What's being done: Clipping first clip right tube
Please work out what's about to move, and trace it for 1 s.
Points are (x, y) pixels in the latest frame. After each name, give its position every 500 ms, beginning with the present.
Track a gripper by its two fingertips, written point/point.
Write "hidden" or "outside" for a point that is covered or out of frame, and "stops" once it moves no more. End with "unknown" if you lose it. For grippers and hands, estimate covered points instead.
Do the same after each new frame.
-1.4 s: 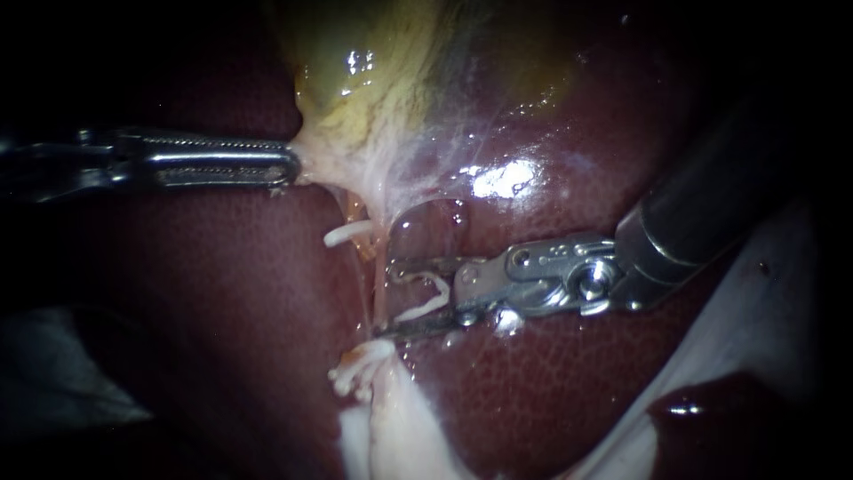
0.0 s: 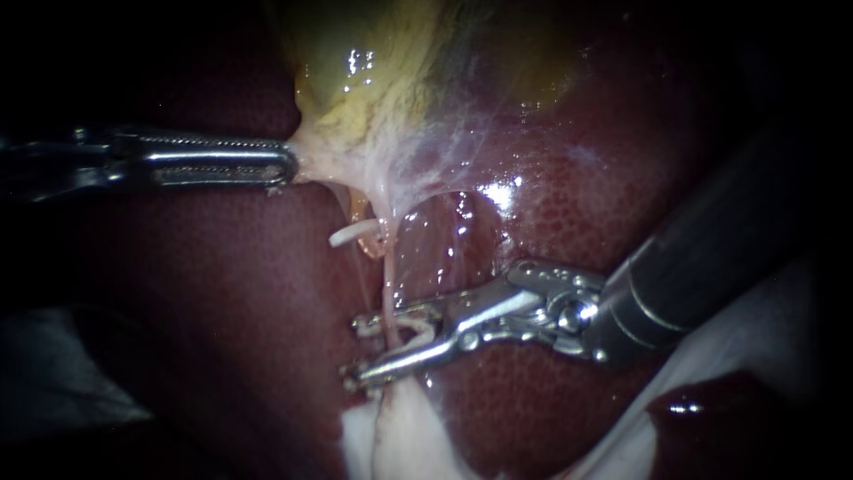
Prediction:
white surgical clip: (396, 340) (388, 349) (378, 360)
right gripper: (355, 323)/(345, 381) (345, 333)/(349, 389) (336, 355)/(340, 392)

